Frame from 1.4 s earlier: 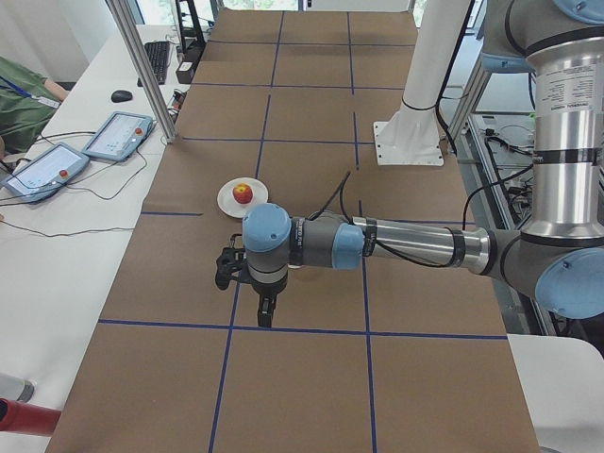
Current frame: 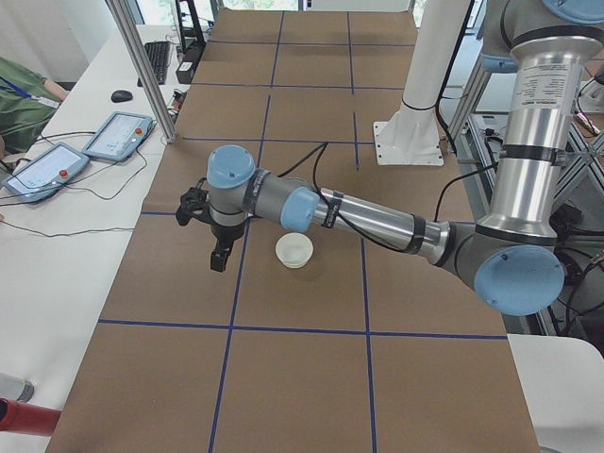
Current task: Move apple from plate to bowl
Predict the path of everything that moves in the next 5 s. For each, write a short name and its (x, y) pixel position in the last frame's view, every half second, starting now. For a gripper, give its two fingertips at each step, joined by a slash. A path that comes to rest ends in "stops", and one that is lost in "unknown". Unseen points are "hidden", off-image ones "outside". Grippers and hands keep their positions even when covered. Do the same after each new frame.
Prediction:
black robot gripper: (217, 272)/(225, 253) (223, 244)/(229, 228) (229, 217)/(233, 202) (235, 189)/(237, 177) (238, 193)/(240, 180) (241, 196)/(242, 184) (243, 200)/(244, 188) stops

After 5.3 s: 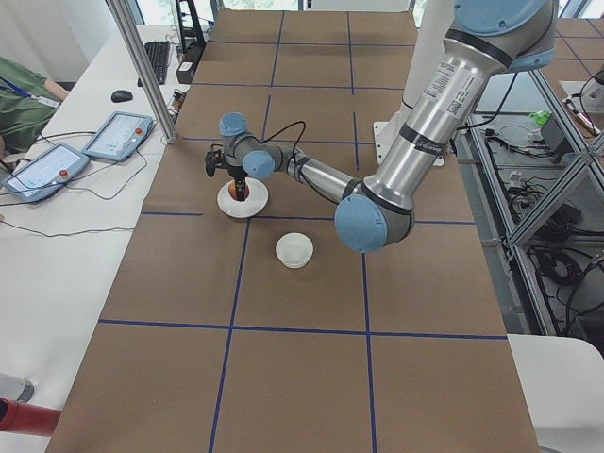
red and yellow apple: (239, 191) (254, 211) (270, 232) (283, 242) (292, 244) (294, 247) (294, 249) (294, 249) (294, 249) hidden hidden
black robot gripper: (241, 201)/(242, 190) (256, 223)/(257, 211) (272, 246)/(273, 232) (287, 255)/(287, 241) (297, 255)/(297, 242) (300, 257)/(299, 244) (298, 259)/(298, 244) (293, 263)/(294, 244) (267, 283)/(270, 262) (259, 304)/(264, 282) (270, 327)/(273, 305)

